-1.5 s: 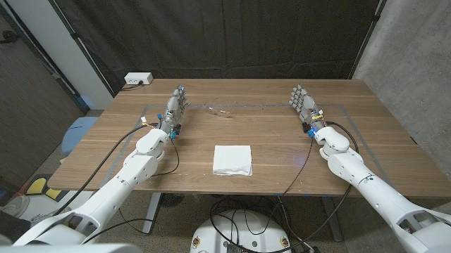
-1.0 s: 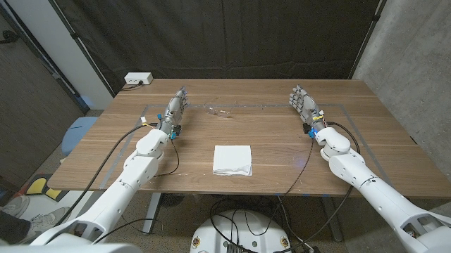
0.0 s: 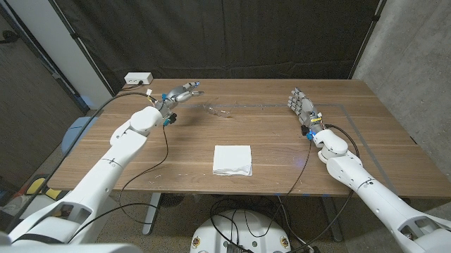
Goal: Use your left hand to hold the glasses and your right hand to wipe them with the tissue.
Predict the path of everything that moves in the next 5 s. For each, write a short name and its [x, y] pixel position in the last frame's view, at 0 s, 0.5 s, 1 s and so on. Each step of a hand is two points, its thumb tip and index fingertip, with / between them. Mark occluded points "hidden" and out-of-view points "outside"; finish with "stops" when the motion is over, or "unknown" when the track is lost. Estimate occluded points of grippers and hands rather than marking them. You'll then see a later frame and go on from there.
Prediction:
left robot hand: [203, 92]/[198, 83] [203, 93]/[201, 84] [203, 95]/[204, 84] [202, 96]/[206, 86] [202, 98]/[207, 88] [204, 100]/[212, 91] [207, 103]/[216, 96] [208, 108]/[218, 103] [209, 112]/[217, 110] [210, 114]/[215, 115] [212, 115]/[215, 117]

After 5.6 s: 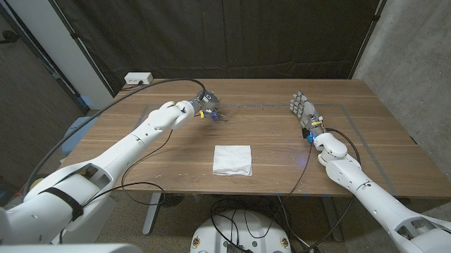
clear-framed glasses: [218, 112] [221, 111] [223, 103] [224, 97] [225, 95] [224, 94] stops
left robot hand: [213, 115]/[215, 117] [214, 112]/[217, 114] [216, 105]/[220, 108] [218, 103]/[223, 105] [219, 101]/[224, 102] [218, 100]/[224, 101] [217, 98]/[223, 99] stops
right robot hand: [290, 107]/[299, 92] [290, 106]/[297, 91] [289, 105]/[296, 89] [288, 104]/[291, 91] [285, 104]/[280, 94] [272, 105]/[268, 96] [253, 109]/[257, 100] [240, 121]/[243, 109] [231, 133]/[233, 118] [225, 146]/[228, 128] [221, 157]/[225, 136]

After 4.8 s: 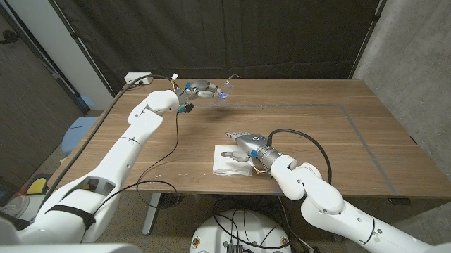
right robot hand: [221, 154]/[225, 134] [221, 161]/[225, 140] [221, 167]/[223, 147] [222, 171]/[223, 151] [223, 169]/[224, 150] [228, 163]/[228, 153] [228, 156]/[229, 151] [226, 163]/[229, 151] [227, 167]/[229, 151] [232, 159]/[232, 149] [235, 152]/[234, 146]

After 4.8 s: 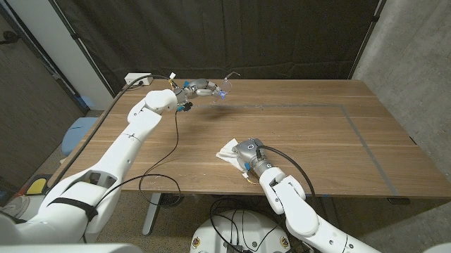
clear-framed glasses: [223, 89] [224, 88] [225, 88] [228, 88] [232, 91] [236, 94] [240, 96] [243, 97] [245, 98] stops
white tissue: [233, 155] [234, 149] [235, 144] [235, 126] [237, 116] [238, 110] [236, 105] [233, 100] [233, 97] [234, 96] [239, 96]
left robot hand: [215, 93]/[223, 95] [216, 92]/[224, 95] [217, 91]/[225, 94] [220, 92]/[228, 95] [223, 94]/[231, 97] [226, 96]/[234, 100] [229, 98]/[237, 102] [231, 99]/[239, 103] [233, 100]/[241, 104] stops
right robot hand: [235, 155]/[233, 148] [236, 149]/[234, 143] [237, 143]/[235, 138] [239, 128]/[236, 123] [241, 120]/[240, 114] [242, 115]/[241, 110] [240, 110]/[239, 105] [238, 105]/[236, 100] [238, 102]/[236, 96] [238, 101]/[237, 94] [243, 101]/[241, 95]

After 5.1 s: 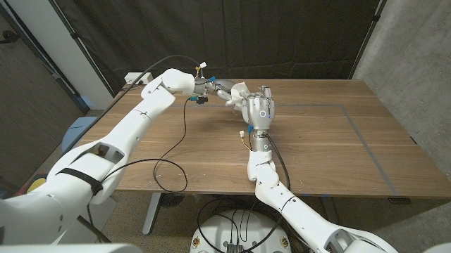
clear-framed glasses: [247, 99] [246, 101] [246, 101] [245, 100] [246, 100] [246, 100] [243, 99] [237, 96] [232, 95] [228, 98] [223, 105]
white tissue: [240, 96] [247, 99] [244, 100] [239, 101] [244, 101] [252, 100] [259, 95] [266, 94] [265, 100] [264, 107] [264, 112]
left robot hand: [235, 100]/[242, 106] [235, 100]/[242, 107] [236, 100]/[242, 107] [236, 100]/[242, 106] [236, 100]/[242, 106] [236, 100]/[242, 106] [234, 99]/[240, 104] [228, 97]/[233, 100] [224, 97]/[229, 99] [220, 99]/[224, 101] [214, 105]/[218, 108]
right robot hand: [244, 101]/[242, 95] [251, 102]/[249, 95] [248, 105]/[247, 98] [243, 106]/[242, 100] [247, 105]/[246, 99] [256, 104]/[254, 97] [263, 100]/[264, 93] [270, 99]/[271, 92] [270, 103]/[272, 96] [269, 108]/[271, 101] [268, 114]/[270, 107]

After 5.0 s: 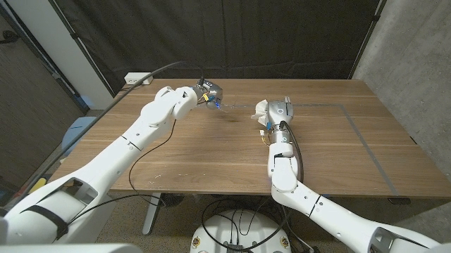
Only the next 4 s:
clear-framed glasses: [223, 105] [220, 112] [218, 116] [217, 118] [214, 119] stops
white tissue: [264, 112] [264, 118] [266, 122] [267, 123] [269, 120] [271, 115] [271, 111] stops
left robot hand: [214, 105]/[218, 108] [211, 112]/[215, 114] [210, 117]/[213, 118] [208, 121]/[213, 120] [207, 122]/[213, 121] [208, 118]/[214, 115] [211, 111]/[215, 101] [213, 101]/[213, 85] [211, 93]/[209, 75]
right robot hand: [268, 114]/[270, 107] [268, 119]/[271, 112] [269, 123]/[272, 116] [270, 125]/[273, 118] [269, 126]/[274, 116] [266, 123]/[275, 111] [263, 121]/[274, 106] [260, 119]/[273, 101] [256, 117]/[272, 98]

